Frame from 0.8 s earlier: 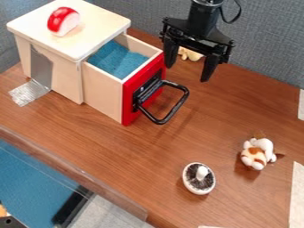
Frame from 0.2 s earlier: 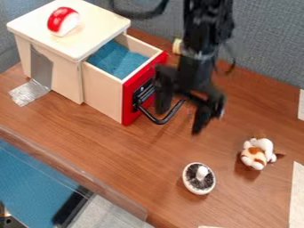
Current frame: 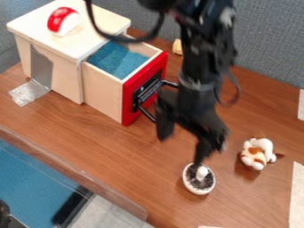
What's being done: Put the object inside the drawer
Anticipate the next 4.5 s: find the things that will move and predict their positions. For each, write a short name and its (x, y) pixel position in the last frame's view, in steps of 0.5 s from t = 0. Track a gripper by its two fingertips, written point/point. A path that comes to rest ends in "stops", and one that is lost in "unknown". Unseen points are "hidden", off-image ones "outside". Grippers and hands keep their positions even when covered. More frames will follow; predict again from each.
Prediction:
white and black toy mushroom: (199, 179) (199, 179) (199, 179) (200, 168) (202, 114) (204, 61) (174, 49) (136, 49) (127, 56) (120, 71)
black robot gripper: (161, 139)/(197, 164) (178, 159)/(210, 187) (190, 170)/(221, 198) (191, 167)/(215, 184) (194, 115)/(213, 124) (196, 63)/(211, 65) (166, 51)/(180, 53) (129, 51)/(142, 53) (120, 59)/(133, 61) (110, 57)/(135, 63)

